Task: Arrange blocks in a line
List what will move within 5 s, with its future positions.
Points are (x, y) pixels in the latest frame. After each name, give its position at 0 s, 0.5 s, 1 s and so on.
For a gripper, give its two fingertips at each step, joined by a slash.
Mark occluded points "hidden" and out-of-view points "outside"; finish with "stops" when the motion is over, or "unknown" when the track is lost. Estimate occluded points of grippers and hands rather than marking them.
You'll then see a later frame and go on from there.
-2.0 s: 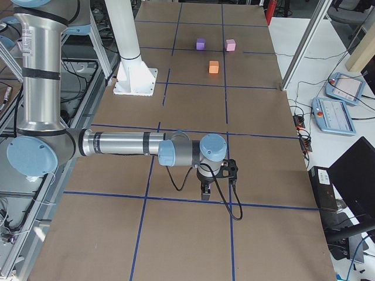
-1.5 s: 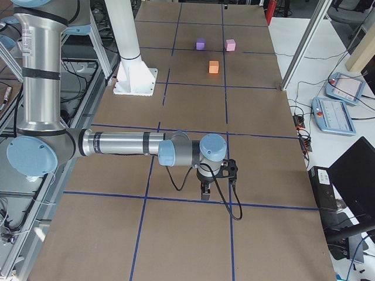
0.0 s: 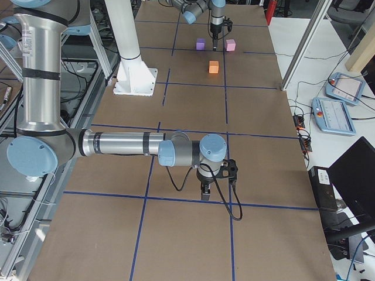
orange block: (214, 67) (214, 67) (214, 67) (214, 67) (214, 67) (214, 64) (214, 56) (215, 48) (215, 42) stops
robot's left gripper: (211, 44)/(211, 52) (210, 54)/(211, 61) (208, 59)/(209, 66) (209, 62)/(210, 69) (210, 63)/(211, 70) (210, 65)/(210, 71) (211, 57)/(212, 61) (210, 46)/(211, 50) (212, 40)/(212, 44) stops

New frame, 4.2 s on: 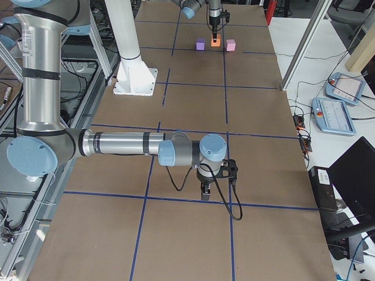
robot's left gripper: (212, 40)/(212, 44) (211, 41)/(210, 45) (212, 43)/(212, 46) (213, 43)/(213, 46) (214, 40)/(213, 46) (220, 34)/(219, 40) (226, 17)/(225, 23) outside/(226, 5) outside outside outside/(213, 1)

